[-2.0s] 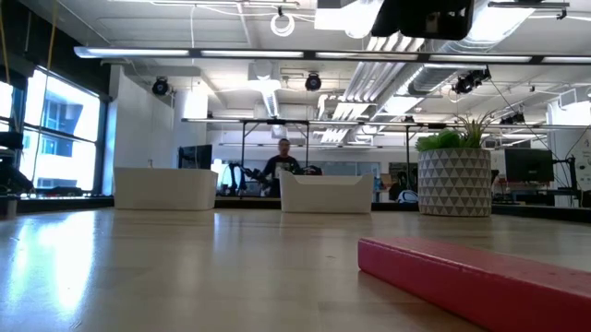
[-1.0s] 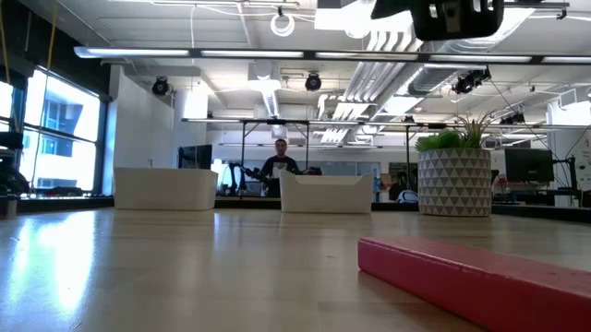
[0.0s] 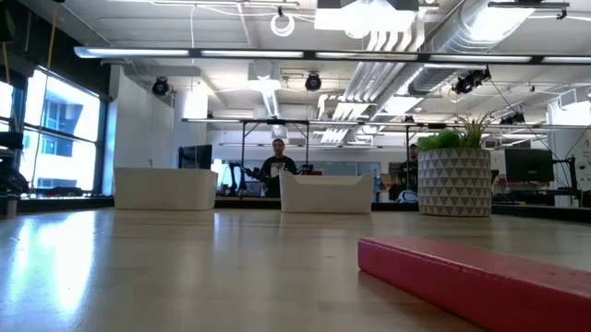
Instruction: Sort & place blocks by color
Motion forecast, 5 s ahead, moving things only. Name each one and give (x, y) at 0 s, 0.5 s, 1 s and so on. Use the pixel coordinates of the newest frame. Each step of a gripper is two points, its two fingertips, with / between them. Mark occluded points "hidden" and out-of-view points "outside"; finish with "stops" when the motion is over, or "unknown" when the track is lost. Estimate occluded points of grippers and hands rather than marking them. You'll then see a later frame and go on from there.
long red block: (488, 282) (488, 282) (488, 282) (488, 282) (486, 283) (482, 281) (466, 267) (371, 123) hidden hidden (231, 2)
robot's right gripper: outside outside/(392, 45) (379, 35)/(419, 72) (389, 141)/(437, 160) (441, 298)/(488, 284) (495, 323)/(521, 303) (485, 317)/(496, 302) (349, 155)/(370, 166) outside outside outside

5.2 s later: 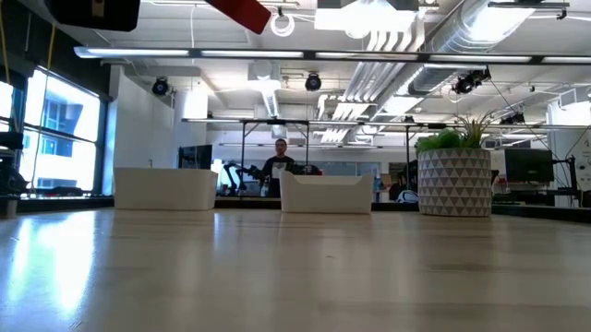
long red block: (231, 2) (215, 9) (200, 17) (188, 34) (192, 90) (194, 137) (190, 138) (186, 147) (180, 172) hidden hidden
robot's left gripper: outside outside outside (172, 7)/outside (188, 90)/(189, 87) (195, 129)/(197, 130) (188, 135)/(190, 136) (184, 127)/(186, 128) (181, 131)/(189, 131) (193, 103)/(201, 99) (206, 62)/(209, 51)
robot's right gripper: outside/(209, 0) outside/(206, 3) (187, 1)/(206, 10) (190, 25)/(221, 37) (252, 74)/(273, 71) (256, 82)/(276, 78) (256, 92)/(277, 86) (260, 97)/(281, 91) (266, 101)/(287, 95) (307, 109)/(321, 98) (324, 152)/(332, 134)

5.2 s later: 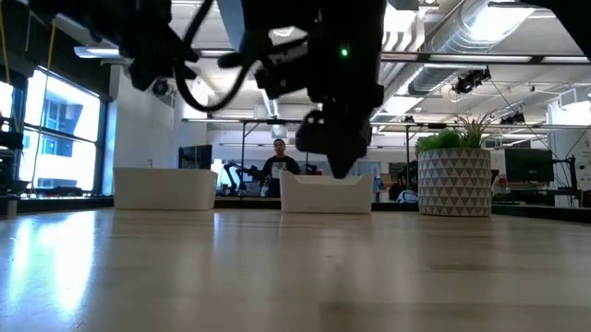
robot's left gripper: (197, 74)/(199, 61) (174, 83)/(167, 66) (157, 74)/(143, 56) (154, 57)/(138, 39) (151, 44)/(134, 27) (147, 34)/(130, 16) stops
robot's right gripper: (339, 172)/(345, 152) (379, 160)/(386, 144) (393, 136)/(403, 135) (422, 97)/(428, 111) (438, 48)/(434, 67) (454, 46)/(446, 66) (471, 66)/(457, 88) (459, 84)/(452, 100) stops

